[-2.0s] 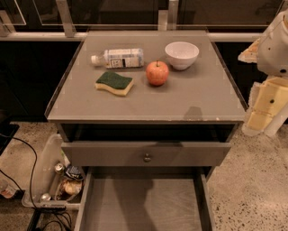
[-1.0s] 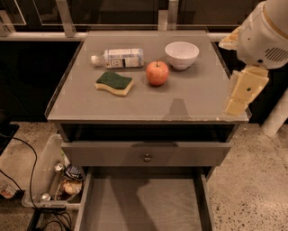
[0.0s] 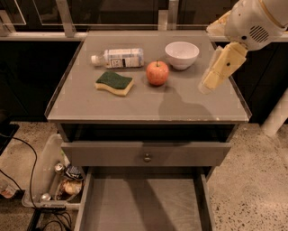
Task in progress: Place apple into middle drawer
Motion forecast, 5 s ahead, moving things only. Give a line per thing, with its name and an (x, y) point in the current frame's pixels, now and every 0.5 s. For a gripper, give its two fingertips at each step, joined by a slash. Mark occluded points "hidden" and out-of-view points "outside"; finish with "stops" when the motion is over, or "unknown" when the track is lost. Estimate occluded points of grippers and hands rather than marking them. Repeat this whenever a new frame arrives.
robot gripper with yellow fingers: (204, 90)/(207, 30) (193, 87)/(198, 33) (179, 85)/(186, 41) (172, 87)/(181, 49) (165, 90)/(174, 55) (159, 92)/(168, 59) (154, 93)/(162, 62) (153, 91)/(161, 65) (153, 89)/(160, 67) (153, 87)/(159, 69) (155, 87)/(162, 68)

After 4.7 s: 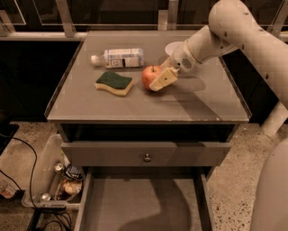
red apple: (153, 78) (157, 77) (166, 77) (181, 86) (188, 97) (181, 105) (176, 114) (173, 120) (173, 120) (170, 133) (163, 178)
robot gripper with yellow fingers: (153, 87)/(159, 69) (157, 87)/(163, 68) (164, 89)/(173, 68) (177, 100)/(187, 76) (183, 111)/(194, 86) (174, 119)/(187, 95) (168, 129)/(183, 106) (164, 137)/(182, 113) (164, 136)/(182, 113) (160, 150)/(179, 125) (153, 197)/(174, 167)

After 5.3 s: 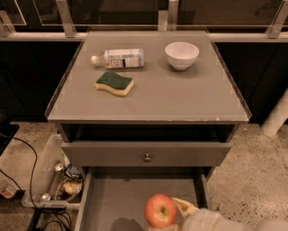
red apple: (161, 211) (168, 215) (166, 217) (166, 215) (169, 210) (176, 199) (181, 192) (178, 190) (176, 192) (173, 193) (171, 194)
robot gripper with yellow fingers: (151, 229)/(172, 199) (161, 229)/(179, 203) (158, 229)/(177, 206) (159, 229)/(177, 206) (160, 223)/(178, 203) (167, 210)/(185, 192) (172, 203)/(190, 186) (169, 202)/(186, 185) (169, 203)/(183, 185) (168, 205)/(181, 186) (166, 206)/(178, 187)

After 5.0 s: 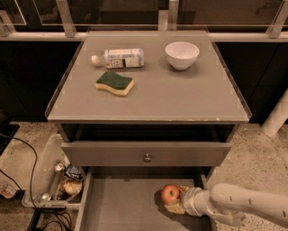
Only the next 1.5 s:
red apple: (171, 194) (164, 199) (162, 202) (161, 203)
robot gripper with yellow fingers: (166, 206)/(178, 187) (160, 211)/(171, 191) (158, 214)/(168, 194) (157, 215)/(168, 195)

